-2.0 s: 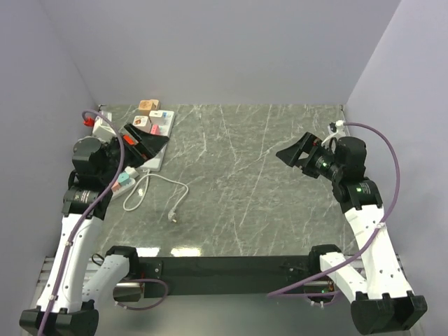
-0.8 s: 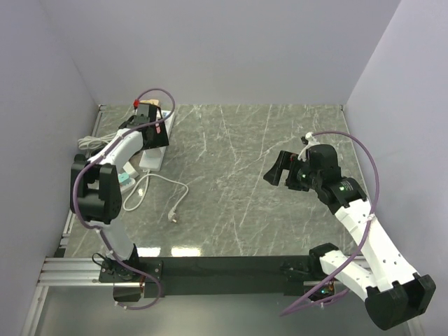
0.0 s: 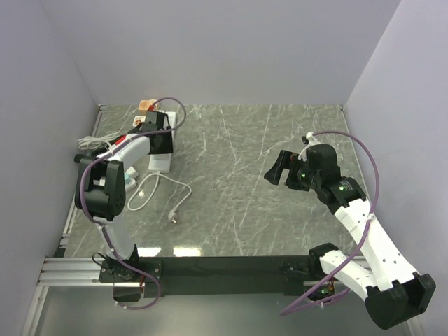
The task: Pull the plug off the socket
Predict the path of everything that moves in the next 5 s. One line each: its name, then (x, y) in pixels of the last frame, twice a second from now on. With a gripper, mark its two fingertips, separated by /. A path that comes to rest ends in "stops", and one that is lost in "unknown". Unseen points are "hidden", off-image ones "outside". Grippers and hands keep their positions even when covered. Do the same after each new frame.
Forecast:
white power strip with coloured sockets: (163, 142) (216, 162) (247, 174) (246, 174) (246, 174) (246, 174) (246, 174) (246, 173) (244, 172) (230, 169) (227, 169)
pink plug: hidden hidden hidden (247, 167) (247, 167) (247, 167) (247, 167) (247, 167) (244, 167) (230, 163) (227, 162)
white charger plug: hidden hidden hidden hidden (244, 186) (244, 186) (244, 186) (244, 185) (241, 184) (234, 181) (233, 181)
white USB charger plug: hidden hidden (250, 147) (249, 147) (249, 147) hidden hidden (249, 147) (248, 146) (226, 143) (222, 143)
robot's left gripper: (156, 152)/(170, 151) (211, 174)/(225, 175) (235, 187)/(254, 184) (222, 182)/(245, 176) (204, 173)/(222, 168) (210, 179)/(227, 176) (209, 182)/(226, 179) (209, 181)/(226, 178) (212, 178)/(227, 175) (215, 177)/(230, 174) (199, 177)/(214, 173)
robot's right gripper: (265, 175)/(286, 180) (268, 174)/(289, 179) (271, 174)/(293, 180) (269, 171)/(291, 177) (243, 159)/(265, 162) (239, 167)/(257, 169) (243, 163)/(262, 168) (264, 179)/(264, 179) (258, 177)/(258, 177) (239, 166)/(240, 166) (234, 154)/(247, 154)

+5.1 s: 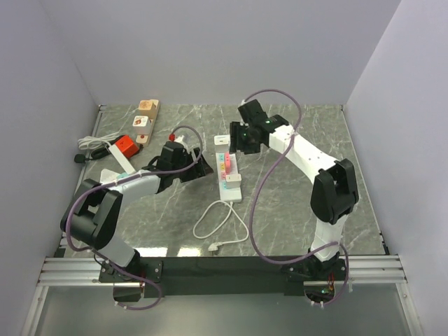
pink plug: (227, 162) (227, 162) (228, 162) (228, 162) (231, 159) (255, 140) (308, 139) (307, 139) (306, 139) hidden (306, 139)
robot's left gripper: (198, 175)/(213, 171) (199, 177)/(213, 171) (221, 168)/(221, 168) (224, 174)/(224, 174) (226, 173)/(226, 173) (226, 173)/(226, 173) (227, 158)/(227, 158) (225, 157)/(225, 157) (224, 158)/(224, 158) (224, 164)/(224, 164) (219, 176)/(219, 176)
robot's right gripper: (231, 152)/(244, 153) (225, 160)/(236, 159) (226, 162)/(230, 161) (224, 165)/(232, 164) (227, 166)/(230, 165) (256, 142)/(260, 143) (305, 135)/(308, 137) (304, 136)/(306, 139) (303, 133)/(308, 147) (277, 139)/(290, 149) (237, 173)/(255, 171)

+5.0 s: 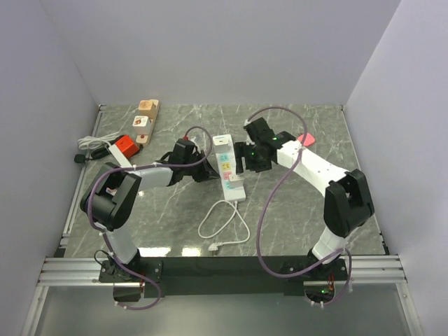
white charger plug: (237, 180) (237, 180) (237, 180) (237, 180) (237, 180) (237, 179) hidden (301, 150) (305, 149) (311, 151) hidden
robot's left gripper: (219, 176)/(219, 176) (223, 169)/(223, 169) (229, 169)/(229, 169) (234, 175)/(234, 175) (234, 175)/(234, 175) (235, 175)/(235, 175) (235, 175)/(235, 175) (233, 177)/(233, 177) (233, 175)/(233, 175) (233, 173)/(233, 173) (226, 177)/(226, 177)
robot's right gripper: (238, 172)/(256, 170) (229, 179)/(247, 174) (229, 181)/(243, 177) (228, 181)/(242, 178) (228, 181)/(242, 178) (230, 162)/(244, 161) (289, 148)/(301, 156) (300, 145)/(304, 157) (307, 142)/(310, 159) (313, 135)/(320, 153) (253, 147)/(271, 154)

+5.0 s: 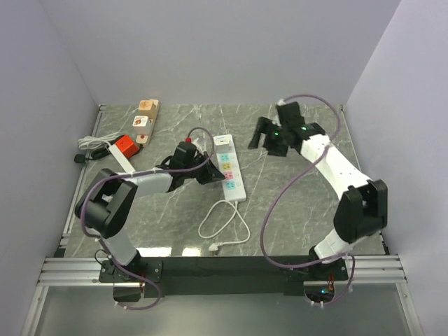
white power strip with coloured sockets: (230, 168) (230, 168) (230, 168) (230, 168) (230, 170) (235, 179) (237, 183) stops
white USB charger plug: (222, 143) (222, 143) (222, 143) (222, 143) (223, 144) (228, 152) hidden hidden hidden (301, 165) (306, 164)
robot's left gripper: (224, 177)/(224, 177) (214, 173)/(214, 173) (213, 175)/(213, 175) (214, 178)/(214, 178) (215, 178)/(215, 178) (226, 173)/(226, 173) (238, 179)/(238, 179) (240, 179)/(240, 179) (239, 174)/(239, 174) (239, 165)/(239, 165) (236, 172)/(236, 172)
robot's right gripper: (250, 147)/(268, 152) (224, 135)/(244, 133) (214, 143)/(233, 138) (215, 145)/(232, 142) (216, 146)/(229, 144) (223, 158)/(237, 156) (224, 158)/(238, 158) (224, 139)/(238, 140) (299, 143)/(309, 153) (298, 159)/(303, 172) (307, 158)/(310, 173)

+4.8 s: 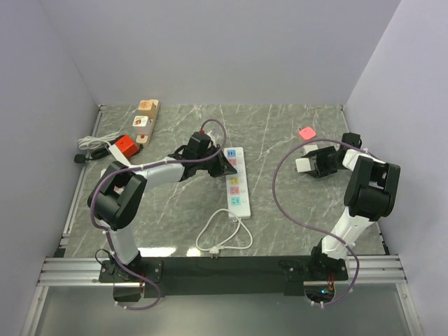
white power strip with coloured sockets: (237, 183) (237, 183) (237, 183) (237, 183) (237, 183) (237, 183) (237, 183) (237, 182) (238, 175) (250, 134) (239, 115)
white charger plug: (311, 151) (311, 151) (311, 151) (311, 148) (309, 138) hidden (309, 138) stops
white USB charger plug: (303, 165) (311, 164) (311, 164) (311, 160) (311, 149) hidden (311, 149) (311, 149) (311, 149) hidden hidden
robot's left gripper: (236, 172)/(236, 172) (236, 171)/(236, 171) (236, 172)/(236, 172) (234, 173)/(234, 173) (233, 170)/(233, 170) (217, 162)/(217, 162) (195, 172)/(195, 172) (190, 175)/(190, 175) (188, 176)/(188, 176) stops
robot's right gripper: (303, 158)/(306, 171) (310, 158)/(314, 174) (311, 177)/(311, 177) (312, 168)/(312, 168) (309, 158)/(309, 158) (258, 155)/(274, 162) (231, 180)/(250, 179) (228, 184)/(249, 181) (227, 184)/(245, 183) (239, 130)/(250, 144) (233, 106)/(234, 123)

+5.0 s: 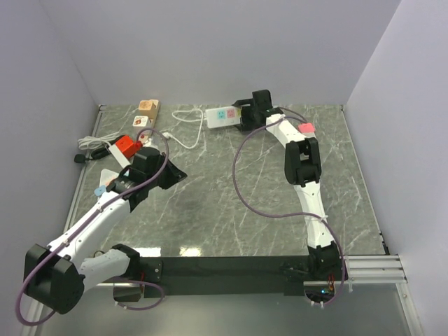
red cube plug: (126, 146) (126, 146) hidden hidden (127, 146) (129, 145) (123, 132) (127, 116) (188, 162) (222, 178) (230, 178)
slim white power strip: (123, 160) (123, 160) hidden (123, 160) (123, 160) (124, 160) (117, 148) (119, 135) (174, 177) (207, 191) (215, 191)
robot's left gripper: (185, 175)/(185, 175) (181, 169)/(181, 169) (168, 162)/(168, 162) (131, 155)/(141, 145) (119, 167)/(129, 158) (126, 168)/(131, 164) (122, 159)/(128, 154) (120, 142)/(127, 137) (178, 188)/(184, 186) (210, 195)/(216, 194) (216, 197)/(223, 196)
robot's right gripper: (233, 107)/(235, 124) (236, 105)/(236, 123) (235, 94)/(235, 113) (206, 134)/(221, 144) (210, 168)/(228, 173) (212, 170)/(230, 174) (214, 170)/(233, 173) (218, 165)/(237, 168) (229, 163)/(248, 169) (232, 174)/(247, 185) (231, 169)/(241, 183)

